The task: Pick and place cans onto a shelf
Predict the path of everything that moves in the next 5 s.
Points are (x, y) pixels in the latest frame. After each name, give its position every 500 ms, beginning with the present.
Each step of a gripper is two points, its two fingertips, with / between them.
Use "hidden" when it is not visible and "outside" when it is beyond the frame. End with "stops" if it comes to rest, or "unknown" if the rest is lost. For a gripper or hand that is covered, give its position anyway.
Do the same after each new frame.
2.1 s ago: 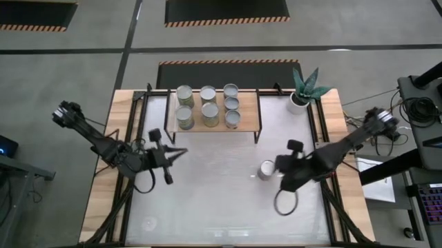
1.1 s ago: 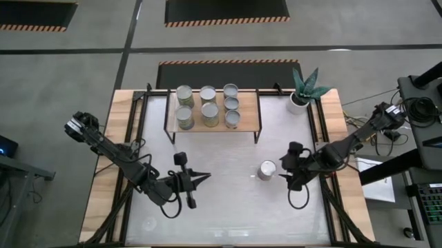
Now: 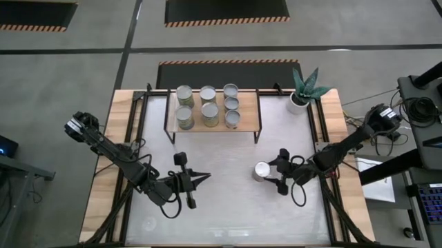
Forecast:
orange-labelled tin can: (261, 172) (258, 173) (256, 173) (253, 166) (253, 147) (253, 116) (250, 116) stops
robot's left gripper: (210, 174)/(210, 174) (211, 174)/(211, 174) (223, 176)/(223, 176) (220, 178)/(220, 178) (203, 162)/(203, 162) (197, 157)/(197, 157) (197, 157)/(197, 157) (197, 157)/(197, 157) (197, 157)/(197, 157) (179, 160)/(179, 160) (173, 162)/(173, 162)
robot's right gripper: (263, 179)/(264, 166) (259, 181)/(259, 168) (255, 183)/(256, 168) (253, 181)/(254, 168) (250, 147)/(255, 134) (250, 118)/(257, 107) (246, 120)/(253, 109) (246, 121)/(254, 108) (250, 120)/(259, 107) (266, 132)/(272, 117) (277, 151)/(278, 134)

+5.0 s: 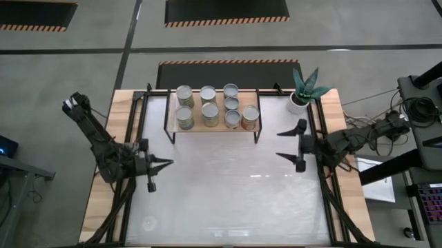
robot's left gripper: (173, 162)/(173, 162) (175, 146)/(175, 146) stops
robot's right gripper: (277, 151)/(278, 134) (291, 148)/(292, 131) (284, 157)/(284, 141) (281, 148)/(285, 133) stops

